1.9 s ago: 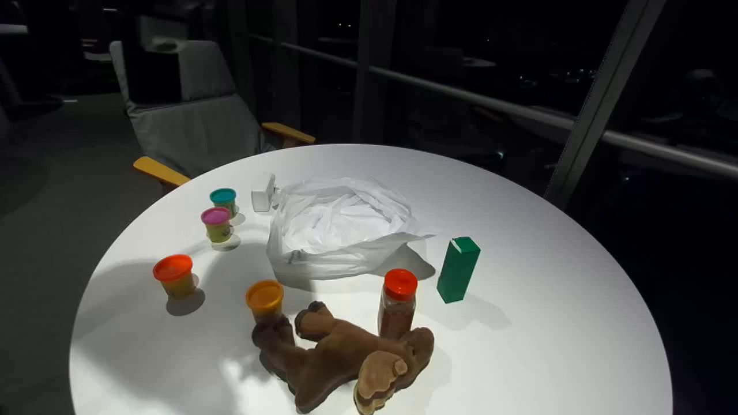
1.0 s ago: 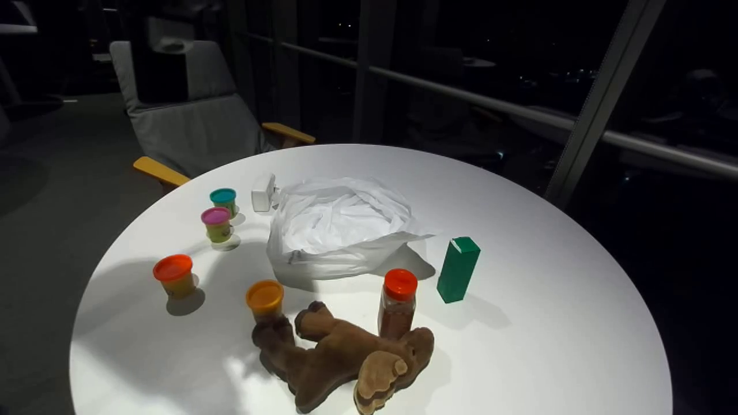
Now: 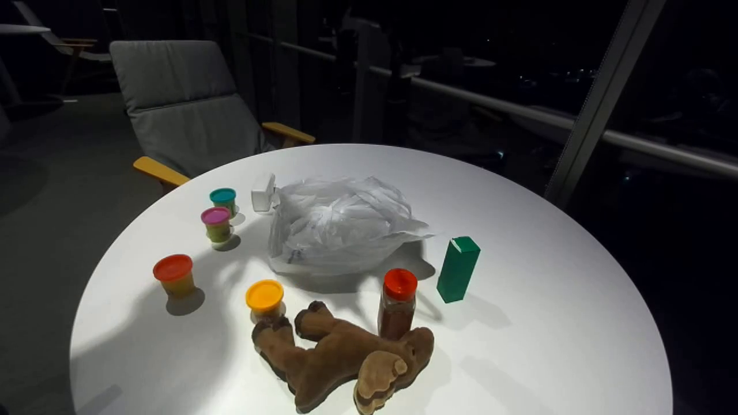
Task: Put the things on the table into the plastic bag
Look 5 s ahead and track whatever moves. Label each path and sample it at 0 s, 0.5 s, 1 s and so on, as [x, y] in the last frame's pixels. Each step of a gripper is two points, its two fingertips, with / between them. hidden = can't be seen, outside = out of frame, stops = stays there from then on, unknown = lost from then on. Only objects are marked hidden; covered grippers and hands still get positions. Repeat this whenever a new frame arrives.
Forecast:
green box: [458, 270] [458, 270] [458, 270] [458, 270] [458, 270] [458, 270] [458, 270] [459, 269] [443, 218] [423, 154] [370, 124]
gripper: [399, 100]/[347, 76] [451, 169]/[416, 138] [466, 209]/[441, 176] [484, 242]/[463, 207] [492, 261]/[471, 225] [472, 273]/[455, 237] [475, 273]/[460, 240] [468, 265]/[462, 251] [493, 249]/[486, 235] [516, 144]/[502, 135] [362, 101]/[351, 95]

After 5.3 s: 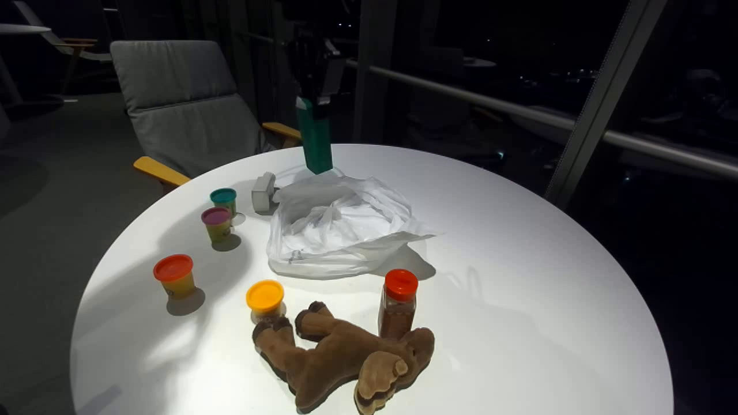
green box: [315, 135] [320, 180] [336, 193] [346, 197] [349, 197] [349, 197] hidden [349, 197] [349, 197] [349, 197] hidden
gripper: [322, 119]/[312, 114] [324, 170]/[314, 163] [345, 183]/[336, 177] [351, 187]/[335, 178] [364, 151]/[339, 137] [388, 167]/[371, 139] [354, 273]/[359, 219] [334, 321]/[345, 257] [363, 313]/[362, 252] [389, 307]/[376, 253] [408, 314]/[393, 263]

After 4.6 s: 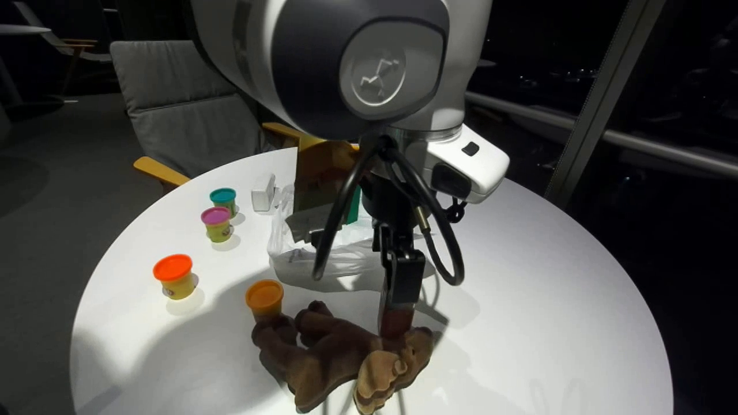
spice jar with red lid: [397, 305] [397, 305] [412, 303] [429, 300] [424, 279] [359, 206] [306, 146] [328, 167] [349, 188] [360, 202] [361, 209]
gripper: [392, 307]/[379, 254] [411, 317]/[395, 266] [410, 315]/[401, 285] [420, 329]/[412, 300] [472, 278]/[455, 247] [382, 137]/[365, 123] [321, 141]/[307, 132] [342, 186]/[328, 177] [365, 192]/[352, 183] [371, 200]/[359, 191] [374, 201]/[361, 190]

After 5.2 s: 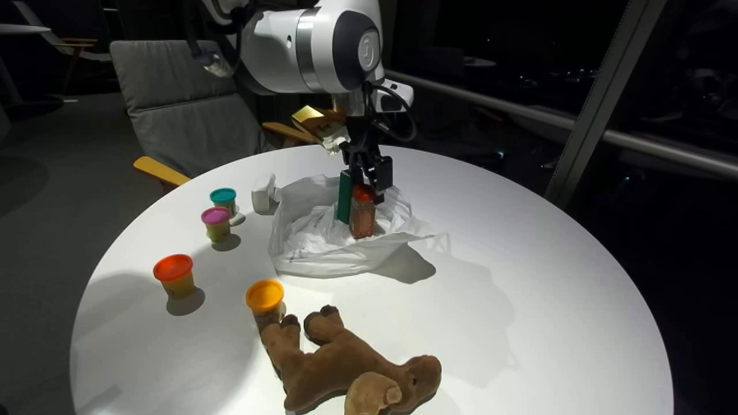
brown plush moose: [348, 368] [348, 368] [348, 368] [348, 368] [348, 368] [348, 368] [348, 368] [353, 370] [362, 362] [378, 338] [394, 314]
gripper: [378, 203]/[360, 188] [381, 188]/[358, 169] [365, 153]/[345, 131] [321, 238]/[320, 194] [244, 387]/[270, 303] [266, 382]/[289, 299] [301, 388]/[315, 315] [330, 405]/[338, 340] [347, 370]/[349, 347] [368, 354]/[368, 348] [379, 296]/[377, 290]

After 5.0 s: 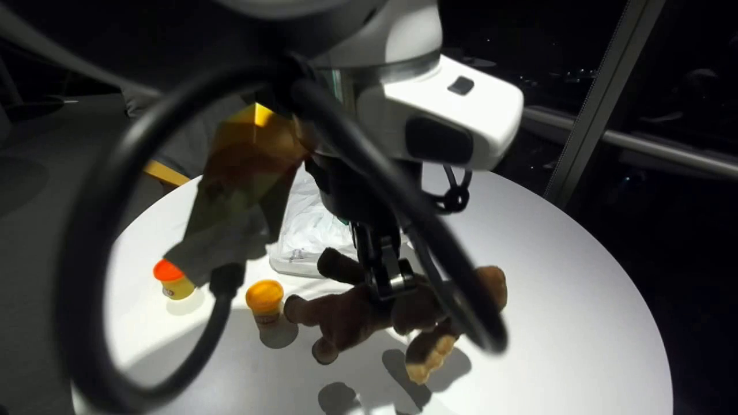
brown plush moose: [394, 314] [333, 212] [307, 147] [325, 160] [342, 188] [354, 206] [359, 220] [371, 236] [378, 246] stops
gripper: [379, 296]/[377, 290] [324, 198]/[321, 195] [301, 134]/[298, 132] [321, 152]/[318, 150] [343, 175]/[340, 174] [352, 199]/[349, 197] [358, 212]/[354, 211] [364, 215]/[340, 207] [347, 213]/[312, 199] [304, 243]/[276, 215] [276, 290]/[261, 246]

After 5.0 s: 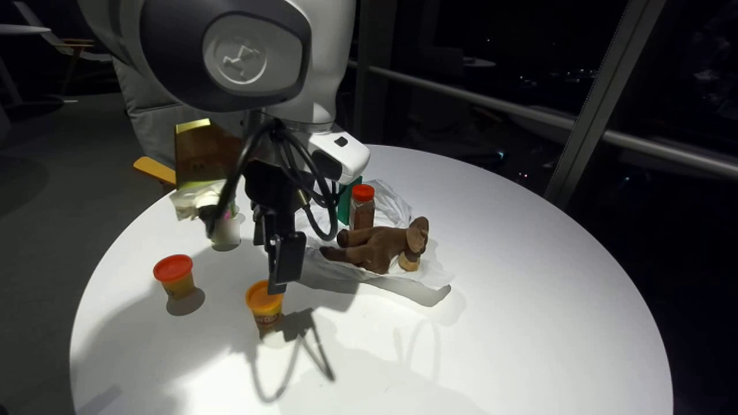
Play-Doh tub with orange lid: [265, 303] [265, 303] [265, 303] [267, 303] [269, 302] [274, 258] [290, 201] [297, 203] [304, 214] [314, 224] [314, 222]
gripper: [276, 290]/[261, 246] [251, 320]/[239, 273] [265, 330]/[252, 283] [265, 330]/[255, 294] [268, 320]/[261, 295] [276, 276]/[266, 256] [295, 207]/[283, 195] [304, 208]/[293, 197] [306, 224]/[295, 213] [317, 235]/[306, 223] [315, 222]/[293, 201]

